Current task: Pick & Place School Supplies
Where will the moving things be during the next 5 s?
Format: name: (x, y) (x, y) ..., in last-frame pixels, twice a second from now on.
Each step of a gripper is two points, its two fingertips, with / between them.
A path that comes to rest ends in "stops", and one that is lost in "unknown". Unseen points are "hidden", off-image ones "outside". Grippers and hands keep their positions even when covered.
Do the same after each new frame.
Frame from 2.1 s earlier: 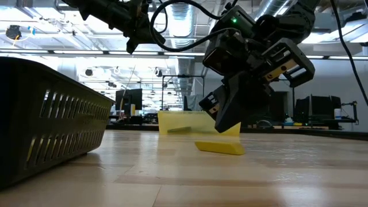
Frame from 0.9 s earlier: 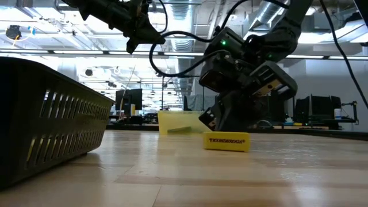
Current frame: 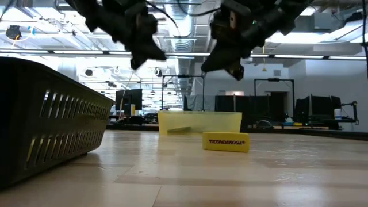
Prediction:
yellow Ticonderoga eraser: (226, 141) (226, 141) (226, 141) (226, 141) (226, 141) (226, 141) (225, 141) (218, 139) (193, 99) (109, 57) hidden
robot's left gripper: (165, 56)/(165, 55) (182, 86)/(180, 77) (208, 96)/(203, 86) (207, 120)/(203, 106) (211, 133)/(210, 120) (216, 133)/(216, 121) (238, 149)/(241, 141) (228, 159)/(228, 158) (218, 99)/(219, 97) (134, 66)/(131, 63) (31, 68)/(22, 62)
robot's right gripper: (201, 72)/(201, 73) (222, 18)/(223, 24) (239, 3)/(240, 15) (237, 4)/(239, 15) (238, 4)/(239, 15) (238, 4)/(239, 14) (238, 3)/(238, 14) (238, 5)/(239, 15) outside/(238, 6) outside outside

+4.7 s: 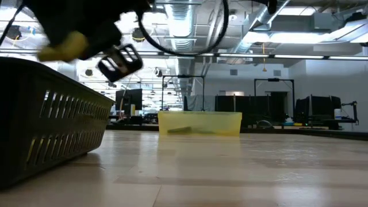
robot's left gripper: (75, 59)/(70, 53) (38, 97)/(11, 77) (108, 53)/(88, 20) (176, 0)/outside outside outside outside outside (92, 8)/outside (96, 30)/(91, 19) (97, 34)/(92, 24)
robot's right gripper: outside outside outside outside outside outside outside outside (309, 15)/(299, 29) (303, 50)/(291, 65) (309, 48)/(295, 64)

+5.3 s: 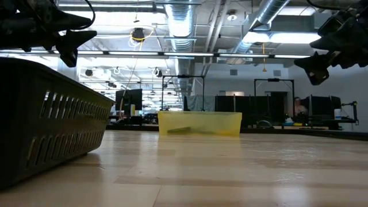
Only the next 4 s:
robot's left gripper: (97, 33)/(92, 23) (98, 48)/(93, 39) (95, 39)/(90, 30) (95, 32)/(90, 22) (96, 32)/(90, 22) (98, 39)/(93, 30) (100, 47)/(95, 38) stops
robot's right gripper: (310, 48)/(295, 64) (311, 47)/(296, 64) (303, 51)/(291, 67) stops

